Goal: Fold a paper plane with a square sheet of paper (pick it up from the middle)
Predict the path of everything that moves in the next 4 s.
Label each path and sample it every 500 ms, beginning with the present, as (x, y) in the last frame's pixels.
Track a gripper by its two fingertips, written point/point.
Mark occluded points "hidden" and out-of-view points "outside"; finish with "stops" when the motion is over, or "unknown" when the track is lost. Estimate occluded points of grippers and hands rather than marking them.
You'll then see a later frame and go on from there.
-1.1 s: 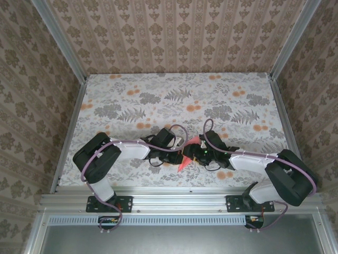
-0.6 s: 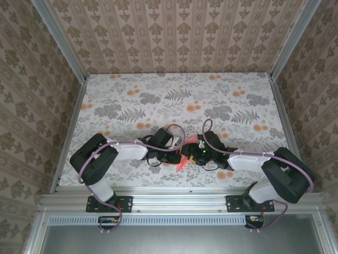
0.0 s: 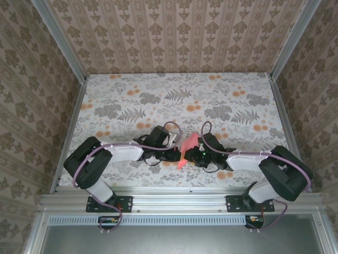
pink paper plane: (189, 148) (189, 148) (183, 139) (185, 148) (182, 148) (180, 148) stops
robot's left gripper: (181, 158)/(181, 158) (180, 158)/(182, 158) (173, 152)/(178, 152) (165, 154)/(172, 154) (164, 156)/(170, 156) (163, 154)/(170, 154) (149, 136)/(163, 141) (112, 128)/(131, 129) (104, 123)/(122, 123)
robot's right gripper: (184, 158)/(187, 160) (184, 158)/(185, 159) (186, 149)/(186, 149) (189, 156)/(190, 156) (187, 158)/(188, 157) (182, 157)/(186, 155) (185, 146)/(195, 142) (209, 130)/(227, 127) (227, 118)/(245, 119)

